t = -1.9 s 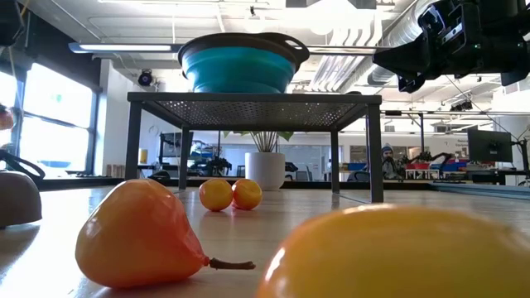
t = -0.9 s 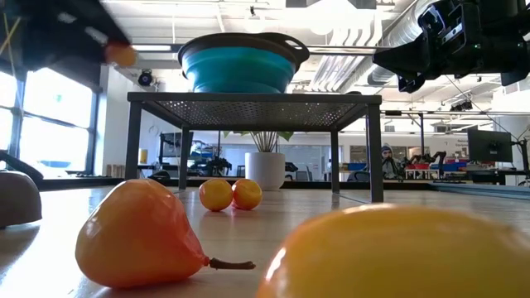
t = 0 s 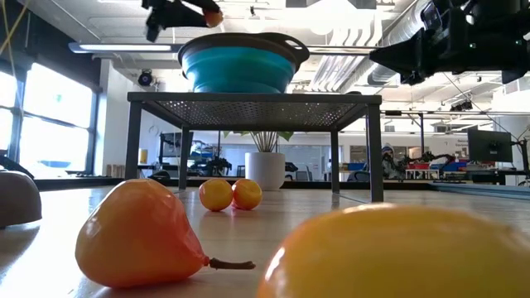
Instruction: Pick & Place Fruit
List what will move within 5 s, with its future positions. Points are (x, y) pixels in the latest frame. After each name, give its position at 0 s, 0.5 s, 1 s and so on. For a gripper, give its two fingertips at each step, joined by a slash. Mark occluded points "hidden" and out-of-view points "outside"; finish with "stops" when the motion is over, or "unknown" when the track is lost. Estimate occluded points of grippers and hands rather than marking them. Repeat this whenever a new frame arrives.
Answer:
robot's left gripper: (214, 23)/(219, 11) (213, 57)/(219, 50) (226, 71)/(234, 65) (226, 86)/(234, 81) (226, 86)/(235, 81) (225, 87)/(237, 79) (225, 54)/(236, 42) (131, 35)/(147, 22) outside outside outside
robot's right gripper: (369, 55)/(369, 55) (368, 50)/(368, 50) (368, 50)/(368, 50) (368, 50)/(368, 50) (368, 51)/(368, 51) (368, 51)/(368, 51) (368, 51)/(368, 51) (367, 59)/(367, 59) (372, 38)/(372, 38) (374, 33)/(374, 33) (374, 32)/(374, 32)

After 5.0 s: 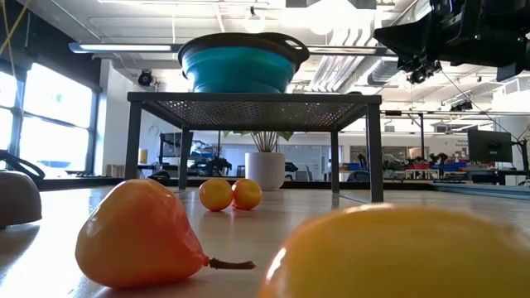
robot's right gripper: (374, 32)/(374, 32) (372, 37)/(372, 37) (368, 42)/(368, 42) (368, 42)/(368, 42) (368, 44)/(368, 44) (368, 44)/(368, 44) (368, 50)/(368, 50) (367, 60)/(367, 60) stops

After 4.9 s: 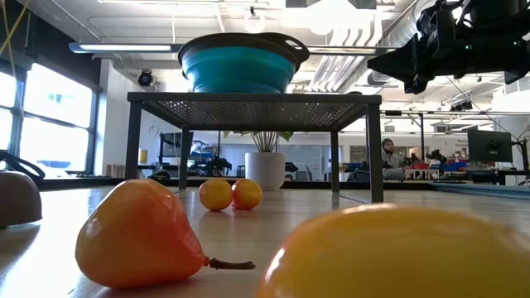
robot's left gripper: outside outside outside outside outside outside outside (44, 88)/(35, 58) (170, 37)/(178, 19) (215, 15)/(229, 5) (207, 51)/(225, 45)

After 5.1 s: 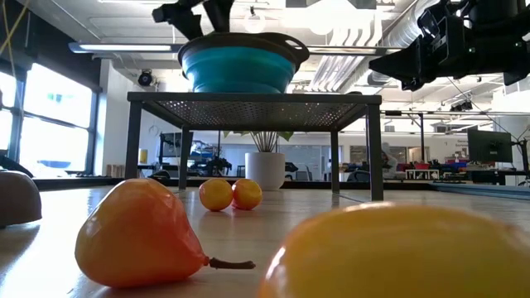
robot's left gripper: (205, 55)/(224, 49) (218, 63)/(238, 55) (216, 64)/(239, 55) (220, 28)/(238, 12) (163, 11)/outside outside outside outside (91, 38)/(91, 37) (77, 70)/(77, 70) outside
robot's right gripper: (368, 64)/(368, 64) (368, 64)/(368, 64) (368, 64)/(368, 64) (368, 64)/(368, 64) (368, 64)/(368, 64) (368, 64)/(368, 64) (369, 72)/(369, 72) (370, 75)/(370, 75) (370, 78)/(370, 78) (370, 78)/(370, 78) (369, 72)/(369, 72)

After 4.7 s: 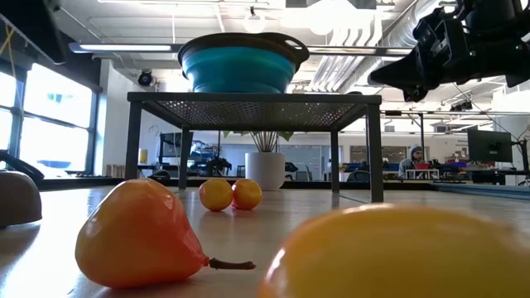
robot's left gripper: (63, 61)/(63, 61) outside outside outside outside outside outside outside outside outside outside

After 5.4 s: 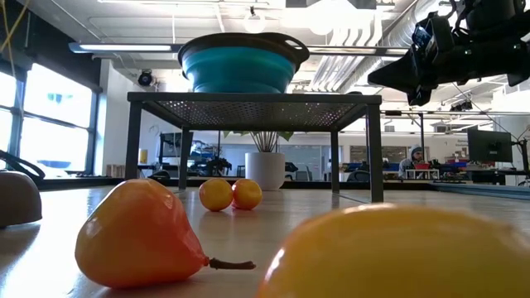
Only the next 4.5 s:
red fruit: hidden hidden (24, 71) (138, 45) (219, 4) (227, 21) (226, 36) hidden hidden hidden
robot's left gripper: outside outside (34, 89)/(2, 52) (155, 59)/(163, 26) (225, 14)/outside (233, 21)/outside (221, 48)/(241, 31) (223, 64)/(244, 50) (222, 64)/(246, 48) (227, 53)/(249, 35)

